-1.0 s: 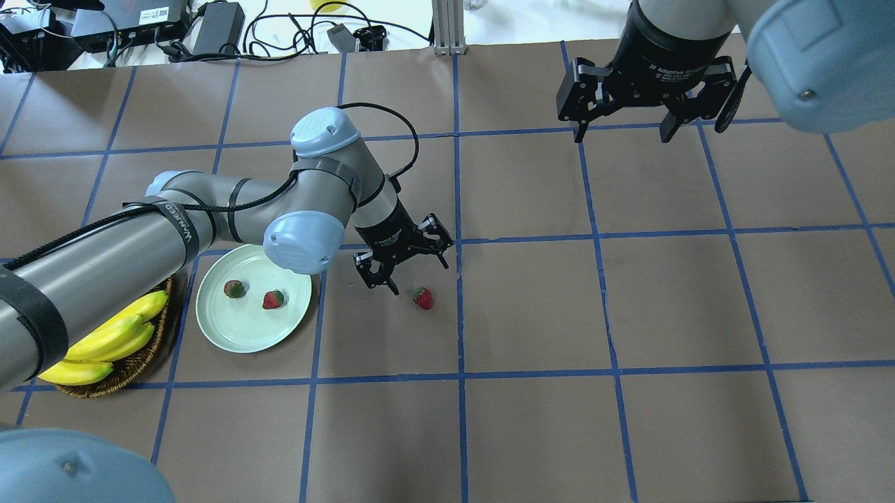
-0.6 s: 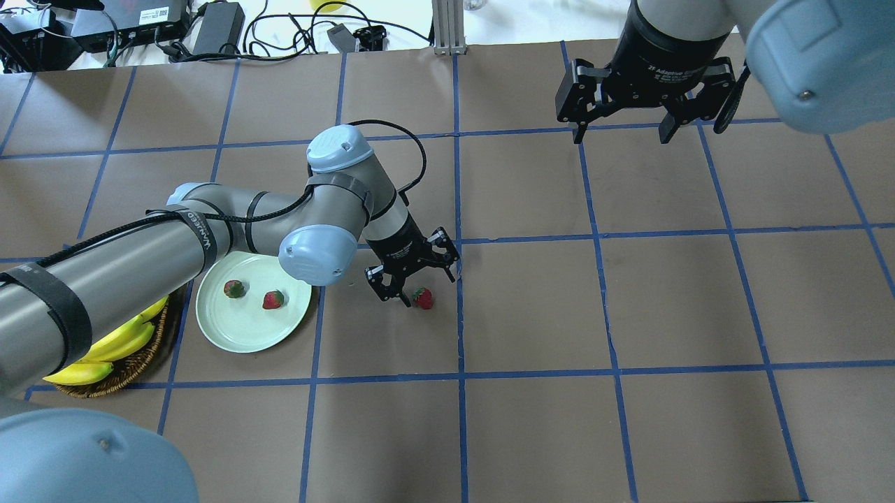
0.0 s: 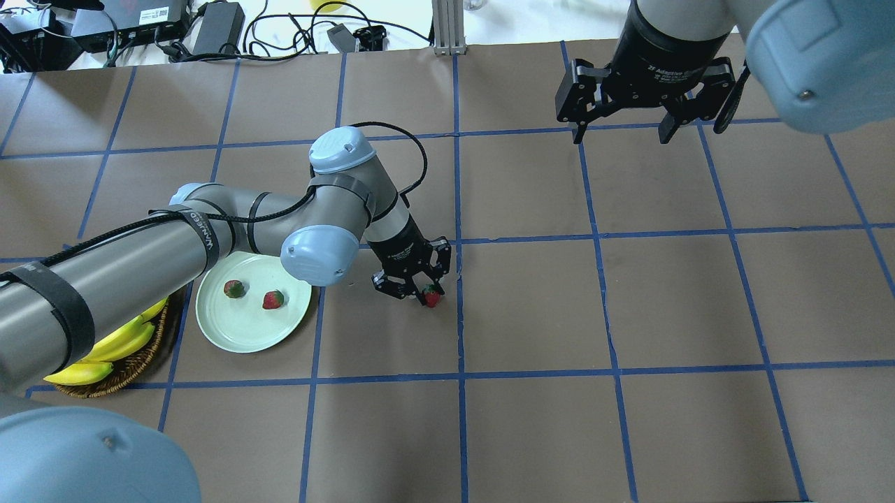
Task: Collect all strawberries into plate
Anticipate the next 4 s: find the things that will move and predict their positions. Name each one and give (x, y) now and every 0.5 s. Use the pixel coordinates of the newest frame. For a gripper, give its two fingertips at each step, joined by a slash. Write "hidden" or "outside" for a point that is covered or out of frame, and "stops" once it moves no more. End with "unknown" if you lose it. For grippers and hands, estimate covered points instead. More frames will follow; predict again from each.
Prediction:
red strawberry: (431, 296) (367, 286) (303, 275) (254, 283) (246, 289) (257, 299) stops
robot's left gripper: (421, 303)/(440, 291) (395, 274)/(410, 266) (293, 254)/(311, 248) (239, 298)/(258, 293) (237, 295)/(256, 290) (210, 276)/(262, 261) (179, 200)/(237, 179) (134, 168)/(205, 150) (153, 162)/(228, 151)

